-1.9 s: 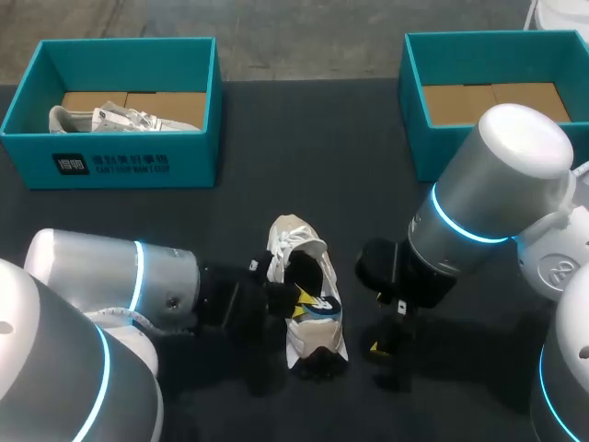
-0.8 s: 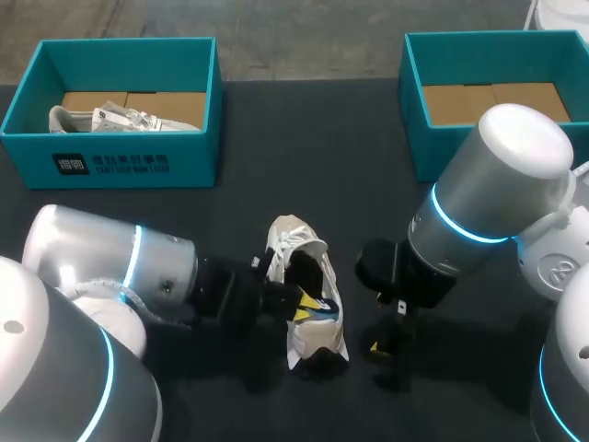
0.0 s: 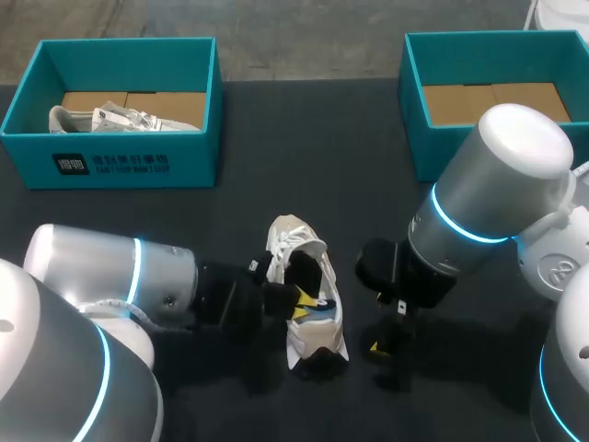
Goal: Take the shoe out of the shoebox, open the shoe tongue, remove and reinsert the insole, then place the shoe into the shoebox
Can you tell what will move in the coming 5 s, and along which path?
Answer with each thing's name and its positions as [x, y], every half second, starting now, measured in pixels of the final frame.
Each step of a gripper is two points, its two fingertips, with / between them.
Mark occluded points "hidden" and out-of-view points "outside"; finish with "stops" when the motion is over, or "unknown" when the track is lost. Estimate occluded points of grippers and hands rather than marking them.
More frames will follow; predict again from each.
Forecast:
robot's left gripper: [312, 304]/[311, 307] [318, 302]/[312, 319] [311, 309]/[310, 311] [311, 305]/[310, 307] [317, 293]/[309, 313] [304, 294]/[295, 314] [295, 291]/[286, 311] [281, 293]/[278, 297] [274, 280]/[273, 281] [268, 273]/[268, 274] [269, 259]/[269, 260]
robot's right gripper: [378, 350]/[383, 305] [378, 350]/[383, 305] [378, 350]/[383, 305] [378, 350]/[383, 305] [378, 350]/[383, 305] [378, 350]/[383, 305] [378, 350]/[383, 305] [389, 351]/[394, 306] [433, 346]/[432, 299] [456, 342]/[451, 294] [494, 342]/[488, 294]

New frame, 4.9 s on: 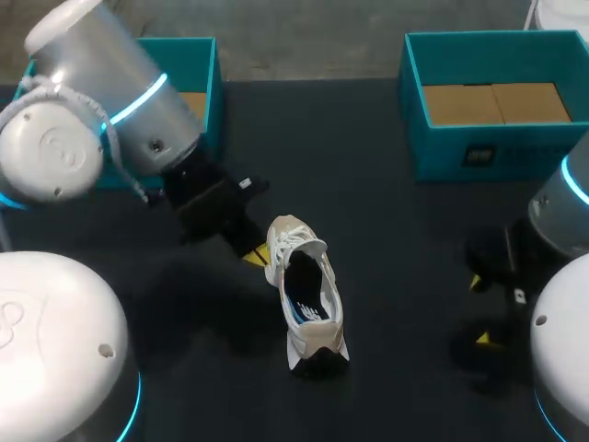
robot's left gripper: [266, 262]/[265, 263] [282, 261]/[281, 261] [285, 267]/[284, 267] [293, 290]/[292, 290] [288, 304]/[288, 303] [295, 313]/[294, 313] [296, 318]/[295, 318] [296, 330]/[295, 330] [307, 322]/[306, 322] [293, 325]/[292, 325] [299, 328]/[298, 327]
robot's right gripper: [482, 341]/[476, 293] [518, 342]/[509, 293] stops

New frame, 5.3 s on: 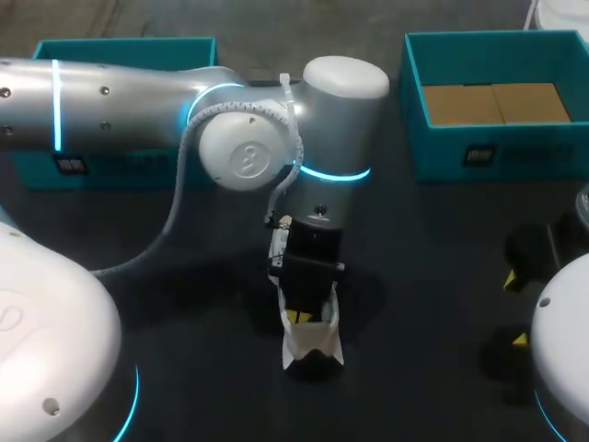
robot's left gripper: [296, 323]/[295, 323] [292, 332]/[291, 332] [307, 328]/[306, 328] [302, 343]/[301, 343] [305, 335]/[304, 335] [295, 342]/[294, 342] [312, 329]/[311, 329] [305, 300]/[304, 300] [309, 303]/[308, 303] [318, 296]/[293, 296] [323, 299]/[279, 299]

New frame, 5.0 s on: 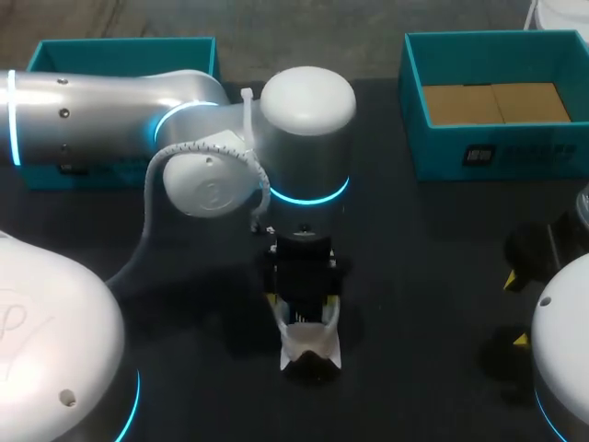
robot's left gripper: [323, 299]/[279, 299] [324, 292]/[272, 292] [326, 268]/[274, 269] [331, 231]/[279, 236] [302, 239]/[288, 240] [294, 273]/[289, 273] [305, 272]/[290, 271] [313, 275]/[295, 274] [317, 269]/[294, 270] [321, 245]/[269, 259] [318, 243]/[272, 268]

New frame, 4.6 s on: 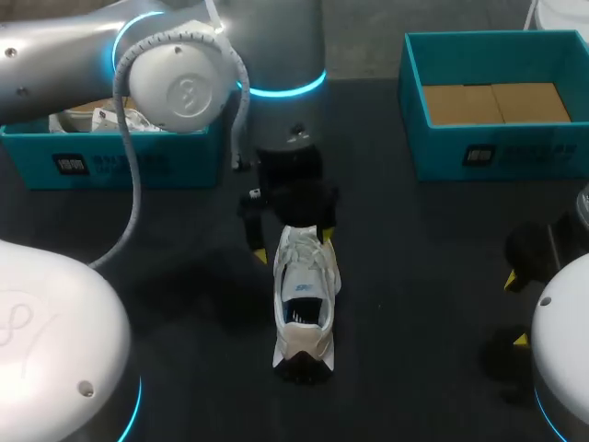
white and beige sneaker: [306, 300] [306, 300] [306, 300] [306, 300] [306, 300] [306, 300] [306, 300] [306, 300] [306, 300] [308, 297] [313, 290]
robot's left gripper: [318, 242]/[266, 258] [319, 247]/[273, 273] [306, 258]/[277, 296] [305, 259]/[283, 299] [303, 277]/[285, 319] [300, 305]/[288, 351] [299, 323]/[291, 369] [304, 329]/[299, 377] [305, 334]/[302, 383] [305, 339]/[305, 382] [306, 353]/[307, 369]

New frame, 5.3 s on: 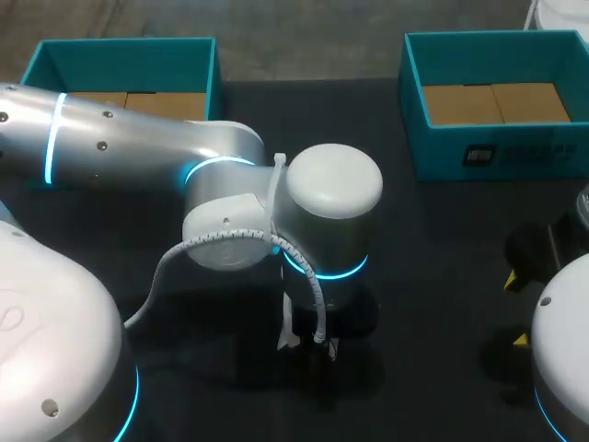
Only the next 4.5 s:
white and beige sneaker: [316, 286] [312, 261] [293, 217] [265, 160] [238, 103] [199, 52] [179, 25] [167, 12] [134, 7] [101, 3]
robot's left gripper: [308, 352]/[308, 362] [307, 328]/[307, 338] [280, 269]/[280, 277] [247, 209]/[248, 217] [231, 155]/[231, 162] [187, 99]/[186, 105] [163, 66]/[162, 71] [151, 54]/[151, 59] [111, 25]/[113, 30] [84, 13]/[85, 16]

